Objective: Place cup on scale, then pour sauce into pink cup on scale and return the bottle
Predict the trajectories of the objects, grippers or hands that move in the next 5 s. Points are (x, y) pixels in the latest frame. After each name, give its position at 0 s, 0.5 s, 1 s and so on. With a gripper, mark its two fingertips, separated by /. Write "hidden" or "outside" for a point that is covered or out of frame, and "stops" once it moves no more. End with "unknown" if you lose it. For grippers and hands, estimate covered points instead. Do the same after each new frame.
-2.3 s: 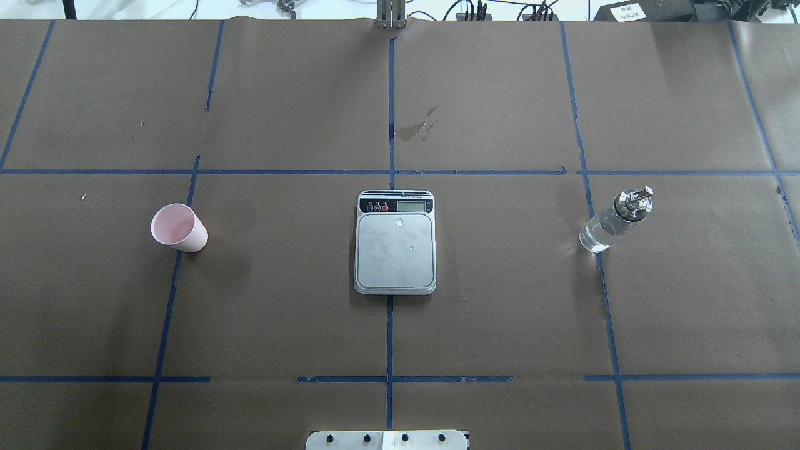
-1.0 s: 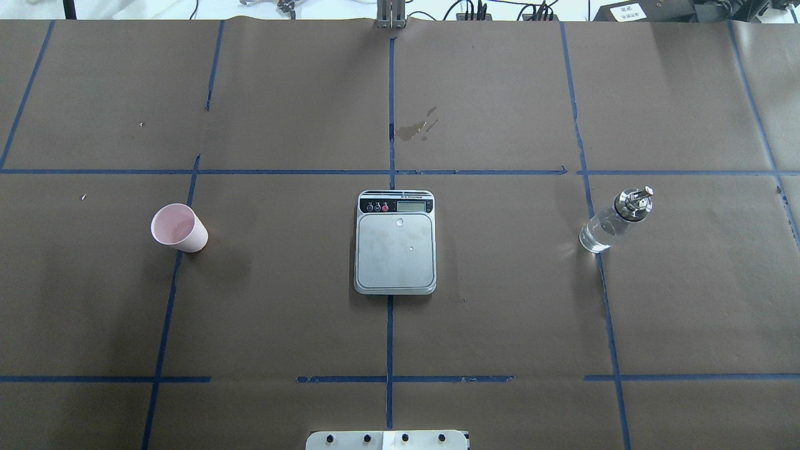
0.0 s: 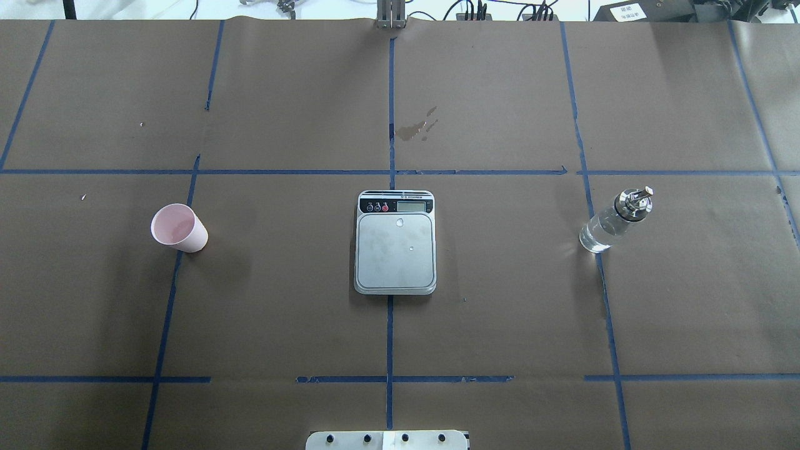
pink cup: (179, 229) (179, 229) (179, 229) (179, 229) (179, 229) (179, 229) (180, 229) (186, 227) (252, 204) (352, 220) (391, 235)
left gripper: outside (59, 144)/(40, 148) (97, 170)/(83, 174) (142, 199)/(133, 204) (162, 215)/(154, 220) (165, 223)/(158, 228) (166, 229)/(163, 232) (168, 225)/(164, 230) (245, 195)/(240, 201) (357, 204)/(352, 211) (400, 215)/(395, 223)

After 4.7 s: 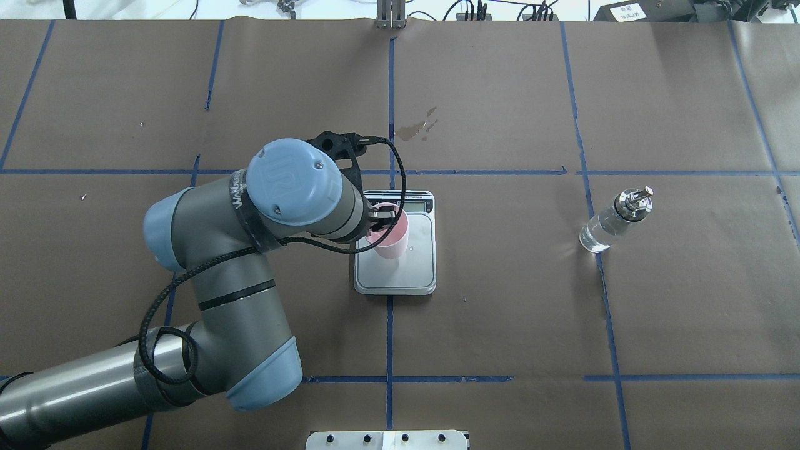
left gripper: (396, 212)/(391, 220) (402, 217)/(397, 225) (404, 220)/(399, 228) (403, 219)/(399, 231) (396, 208)/(394, 225) (243, 134)/(237, 148) (94, 95)/(90, 109) outside outside outside outside
right gripper: outside outside outside outside outside outside (790, 161)/(796, 156) (719, 188)/(734, 173) (680, 229)/(692, 219) (643, 255)/(658, 251) (612, 255)/(639, 254)

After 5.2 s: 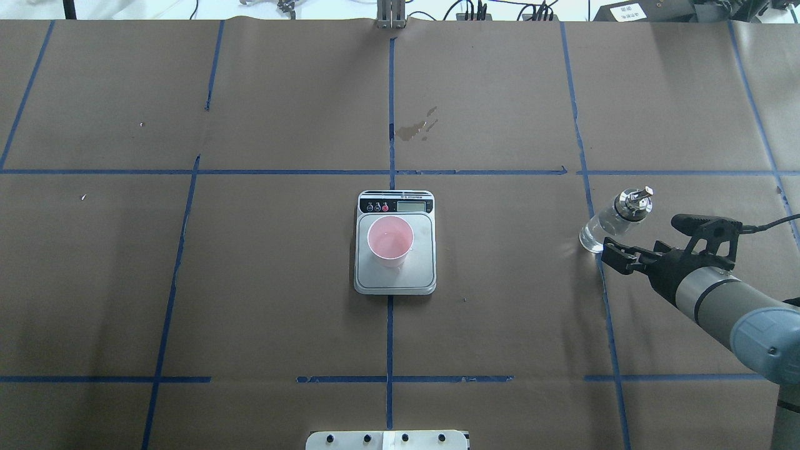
clear glass bottle with metal spout: (615, 221) (615, 221) (615, 221) (615, 221) (616, 220) (616, 219) (605, 206) (595, 179) (569, 170) (534, 175) (503, 185)
right gripper: (604, 248)/(639, 246) (594, 241)/(632, 235) (590, 237)/(629, 230) (589, 234)/(627, 227) (590, 231)/(625, 225) (591, 227)/(622, 222) (580, 214)/(610, 209) (567, 190)/(600, 185) (549, 181)/(582, 172) (527, 181)/(559, 165) (508, 190)/(525, 171)

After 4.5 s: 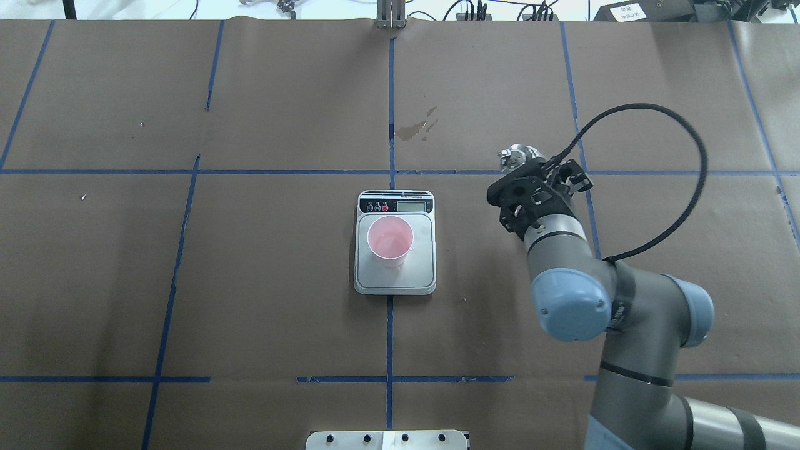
clear glass bottle with metal spout: (531, 175) (501, 186) (490, 186) (490, 181) (487, 177) (484, 173) (484, 172) (484, 172) (484, 172) (482, 177) (478, 190)
right gripper: (525, 181)/(558, 165) (506, 191)/(522, 171) (497, 190)/(505, 169) (492, 183)/(499, 162) (484, 177)/(492, 157) (479, 174)/(488, 153) (479, 174)/(488, 153) (479, 174)/(488, 153) (479, 173)/(488, 152) (483, 181)/(491, 159) (484, 197)/(496, 174)

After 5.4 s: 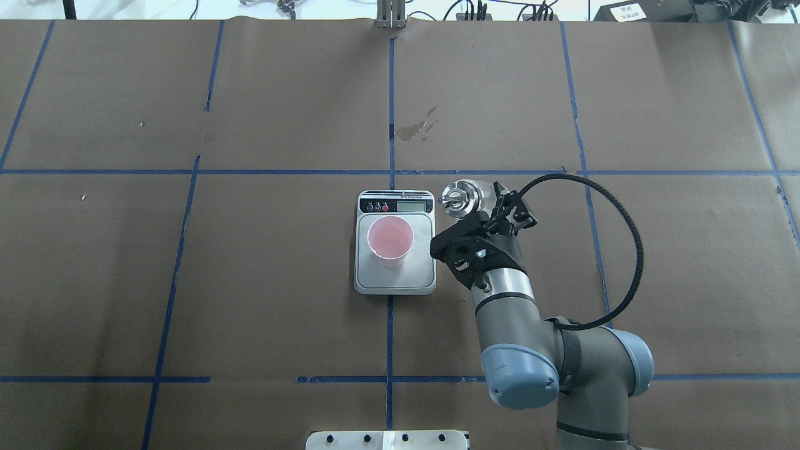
clear glass bottle with metal spout: (478, 201) (507, 205) (565, 214) (589, 218) (593, 222) (595, 225) (596, 226) (597, 227) stops
right gripper: (475, 210)/(499, 186) (483, 217)/(517, 208) (537, 224)/(572, 218) (560, 226)/(594, 221) (566, 228)/(599, 223) (569, 230)/(601, 225) (570, 232)/(602, 227) (571, 234)/(603, 229) (567, 236)/(606, 229) (561, 241)/(608, 233) (566, 269)/(611, 260)

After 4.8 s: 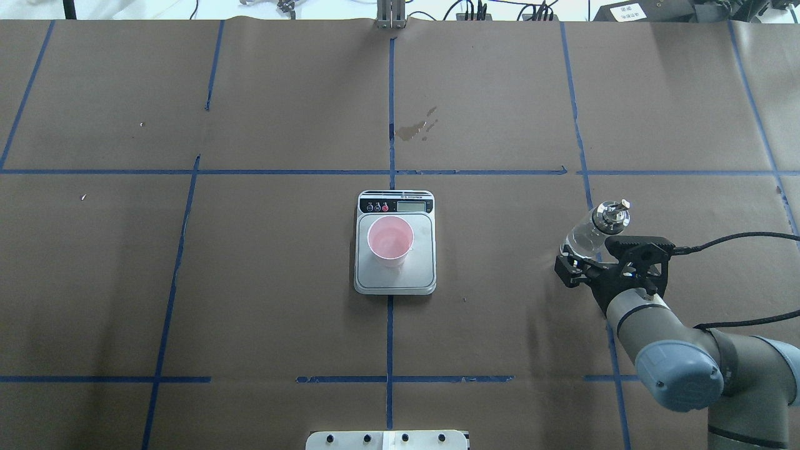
right gripper: (561, 256)/(608, 248) (574, 290)/(617, 283) (617, 289)/(650, 285) (688, 247)/(710, 243) outside outside outside outside outside outside outside

